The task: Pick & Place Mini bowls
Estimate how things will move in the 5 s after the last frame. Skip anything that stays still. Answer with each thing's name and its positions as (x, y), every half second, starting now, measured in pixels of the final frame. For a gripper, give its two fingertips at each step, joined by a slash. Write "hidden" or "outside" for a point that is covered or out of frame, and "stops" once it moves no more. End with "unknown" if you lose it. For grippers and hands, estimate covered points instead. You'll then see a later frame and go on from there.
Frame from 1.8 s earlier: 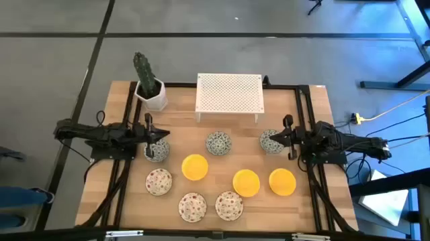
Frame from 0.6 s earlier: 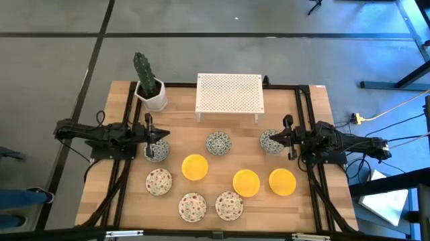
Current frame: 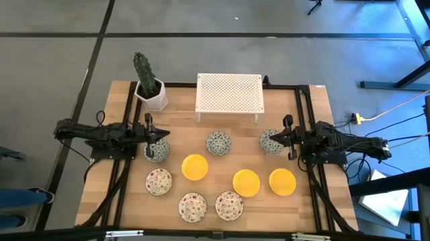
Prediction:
blue patterned bowl: (272, 141) (272, 141) (272, 141) (272, 141) (272, 141) (272, 141) (272, 141) (272, 141) (272, 141) (269, 141) (262, 111)
robot's left gripper: (170, 133)/(170, 133) (170, 133)/(170, 133) (170, 133)/(170, 133) (170, 133)/(170, 133) (170, 133)/(170, 133) (147, 115)/(147, 115) (162, 98)/(163, 98) (189, 89)/(190, 90) (195, 99)/(195, 99) (196, 105)/(197, 105) (198, 94)/(199, 96)
robot's right gripper: (269, 139)/(269, 138) (269, 139)/(269, 138) (269, 139)/(269, 138) (269, 139)/(269, 138) (274, 133)/(274, 133) (274, 121)/(274, 120) (276, 117)/(276, 117) (279, 126)/(283, 122) (274, 138)/(281, 133) (275, 137)/(276, 137) (266, 112)/(266, 111)

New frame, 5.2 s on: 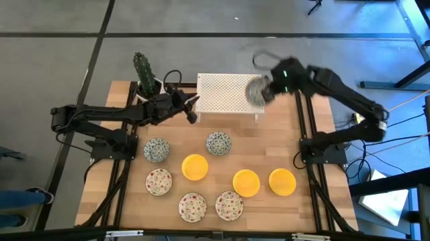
blue patterned bowl: (259, 91) (251, 83) (250, 80) stops
yellow bowl: (246, 183) (246, 183) (246, 183) (246, 183) (246, 183) (246, 183) (244, 179) (229, 146) (230, 99) (229, 95) (232, 96)
robot's left gripper: (197, 94)/(199, 96) (196, 102)/(198, 105) (194, 103)/(196, 106) (197, 107)/(198, 110) (199, 113)/(200, 116) (201, 114)/(202, 117) (202, 118)/(203, 121) (201, 119)/(202, 119) (201, 119)/(201, 120) (199, 115)/(200, 117) (198, 113)/(200, 117)
robot's right gripper: (267, 83)/(268, 82) (259, 78)/(259, 78) (258, 74)/(262, 72) (254, 77)/(258, 73) (232, 145)/(232, 139) (241, 173)/(240, 167) (242, 174)/(242, 173) (228, 132)/(228, 132) (234, 83)/(234, 83) stops

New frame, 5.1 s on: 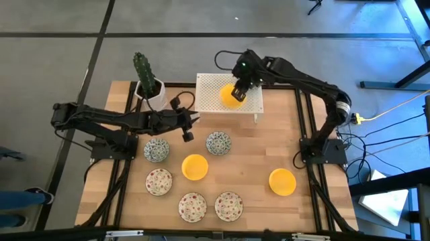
red floral bowl: (159, 182) (159, 182) (159, 182) (159, 182) (159, 182) (159, 182) (159, 181) (166, 170) (182, 134) (198, 95) (203, 80)
robot's left gripper: (198, 113)/(200, 117) (193, 123)/(194, 129) (160, 136)/(163, 141) (149, 163)/(151, 167) (169, 185)/(169, 190) (170, 184)/(173, 191) (168, 185)/(170, 192) (163, 185)/(163, 186) (177, 147)/(177, 147) (198, 106)/(198, 106) (200, 89)/(200, 90)
robot's right gripper: (234, 87)/(236, 83) (219, 126)/(220, 121) (224, 151)/(224, 146) (226, 154)/(226, 149) (226, 153)/(226, 147) (226, 152)/(226, 148) (227, 153)/(227, 148) (229, 154)/(229, 149) stops

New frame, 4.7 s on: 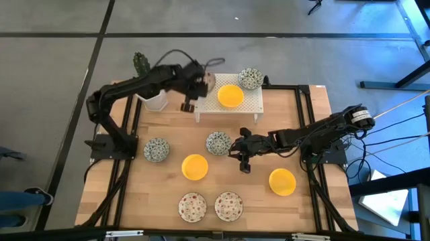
robot's left gripper: (201, 95)/(201, 95) (202, 90)/(202, 90) (207, 86)/(207, 88) (204, 87)/(204, 92) (205, 86)/(204, 91) (203, 86)/(203, 91) (201, 82)/(200, 87) (203, 82)/(203, 90) (202, 82)/(201, 92) (199, 100)/(202, 110) (205, 110)/(208, 119)
robot's right gripper: (228, 156)/(228, 151) (228, 156)/(229, 151) (230, 155)/(230, 150) (230, 155)/(230, 150) (230, 155)/(231, 150) (232, 152)/(232, 148) (232, 153)/(232, 148) (232, 153)/(232, 148) (240, 144)/(241, 139) (272, 156)/(274, 152) (281, 173)/(283, 169)

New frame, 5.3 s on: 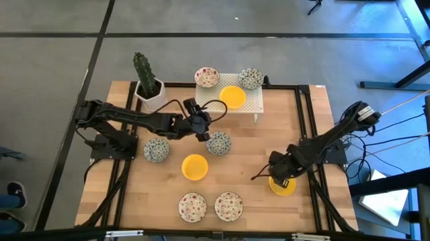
yellow bowl: (282, 182) (277, 183) (250, 136) (233, 100) (231, 95) stops
blue patterned bowl: (218, 143) (218, 143) (218, 143) (218, 143) (218, 143) (218, 143) (218, 143) (218, 143) (218, 143) (218, 143) (224, 134)
robot's left gripper: (207, 108)/(211, 117) (208, 108)/(211, 117) (204, 102)/(208, 111) (197, 104)/(202, 113) (198, 104)/(202, 113) (199, 108)/(204, 117) (201, 124)/(203, 133) (210, 146)/(207, 155) (204, 153)/(199, 162) (194, 139)/(192, 147) (193, 134)/(192, 141)
robot's right gripper: (282, 173)/(284, 168) (278, 173)/(278, 173) (248, 135)/(248, 135) (239, 86)/(239, 86) (237, 84)/(238, 83) (237, 82)/(241, 79) (242, 92)/(245, 87) (238, 143)/(239, 138) (221, 160)/(219, 155) (221, 158)/(219, 149) (223, 154)/(223, 153)

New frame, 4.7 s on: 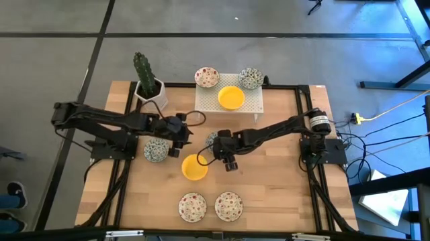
blue patterned bowl: (218, 143) (227, 128) (239, 106) (248, 86) (251, 76) stops
robot's right gripper: (220, 157)/(219, 150) (226, 153)/(226, 152) (240, 119)/(240, 118) (250, 81)/(250, 80) (248, 81)/(248, 80) (247, 82)/(248, 81) (247, 83)/(248, 81) (248, 83)/(251, 76) (255, 73)/(256, 72) (256, 65)/(256, 64) (255, 66)/(255, 66)

